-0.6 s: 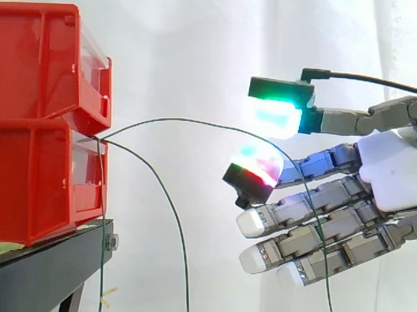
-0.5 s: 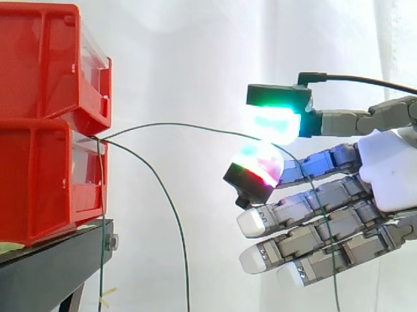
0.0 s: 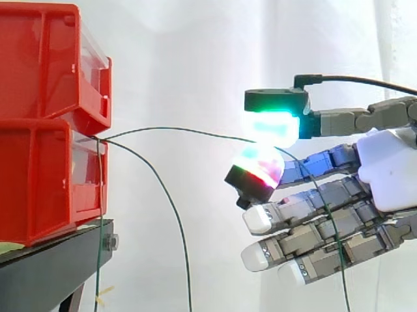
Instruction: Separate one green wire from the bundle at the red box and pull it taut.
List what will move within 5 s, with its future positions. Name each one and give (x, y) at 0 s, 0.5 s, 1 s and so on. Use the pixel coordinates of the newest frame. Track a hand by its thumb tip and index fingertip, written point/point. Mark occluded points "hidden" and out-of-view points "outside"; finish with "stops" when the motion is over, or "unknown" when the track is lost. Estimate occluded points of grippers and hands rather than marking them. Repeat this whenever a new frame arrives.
thin green wire: (270, 146) (271, 151) (270, 155) (263, 171) (260, 175) (254, 179) (251, 174) (250, 169) (249, 170) (249, 169) (248, 175)
five-fingered robot hand: (267, 135)/(261, 157) (266, 140)/(262, 162) (265, 144)/(261, 166) (265, 162)/(264, 184) (264, 166)/(263, 187) (261, 173)/(260, 192) (257, 167)/(256, 186) (255, 162)/(252, 181) (256, 163)/(253, 181) (256, 163)/(253, 180) (258, 169)/(255, 187)

